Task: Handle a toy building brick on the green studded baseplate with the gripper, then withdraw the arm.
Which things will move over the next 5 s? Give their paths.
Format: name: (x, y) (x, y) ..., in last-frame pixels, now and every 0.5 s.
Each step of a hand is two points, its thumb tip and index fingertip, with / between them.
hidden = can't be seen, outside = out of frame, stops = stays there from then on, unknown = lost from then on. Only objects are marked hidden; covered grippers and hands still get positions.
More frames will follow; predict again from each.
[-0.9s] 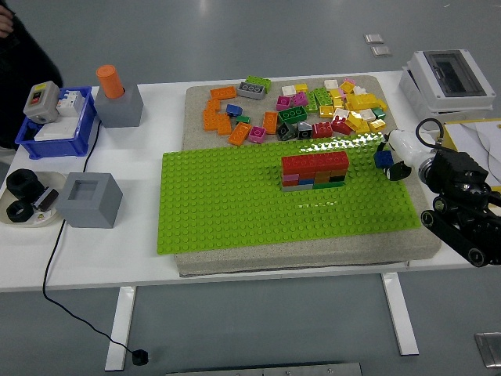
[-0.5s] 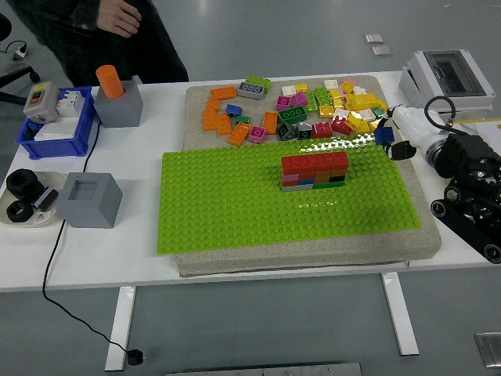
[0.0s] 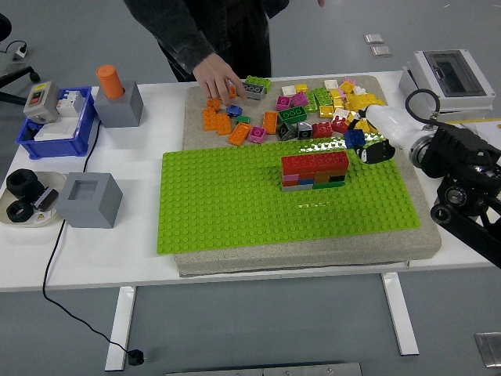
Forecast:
blue square brick: (355, 139) (303, 147) (291, 155) stops
blue square brick: (234, 110) (287, 41) (327, 34) hidden hidden hidden hidden hidden hidden hidden hidden
white and black robot hand: (359, 151)/(350, 129) (308, 159)/(297, 138) (295, 167)/(286, 146) (294, 169)/(286, 149) (293, 169)/(285, 149) (292, 169)/(285, 150) (292, 170)/(286, 150) (292, 171)/(286, 150) (293, 172)/(287, 149) (289, 173)/(286, 146) (278, 172)/(281, 137)
human hand on the left: (243, 96)/(228, 105) (284, 34)/(286, 51) (323, 16)/(312, 55) (272, 23)/(268, 36) (208, 18)/(205, 28) outside outside outside outside outside outside
human hand on the right: (318, 0)/(322, 5) (308, 16)/(315, 31) (332, 28)/(324, 45) (381, 144)/(387, 155) (351, 77)/(358, 86) (244, 36)/(250, 41) outside outside outside outside outside

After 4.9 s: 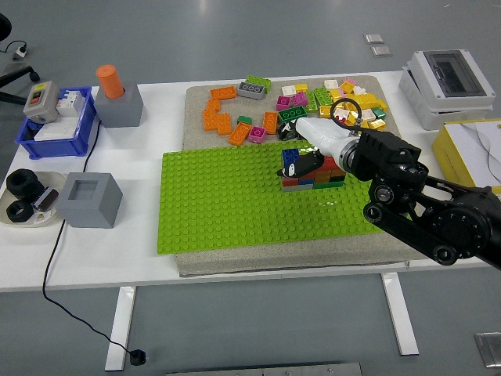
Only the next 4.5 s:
white and black robot hand: (278, 172)/(280, 137) (277, 172)/(284, 136) (278, 176)/(288, 147) (279, 180)/(291, 152) (280, 180)/(292, 153) (281, 180)/(292, 154) (288, 166)/(296, 142) (338, 142)/(344, 118) (384, 143)/(382, 120) (390, 156)/(382, 134)

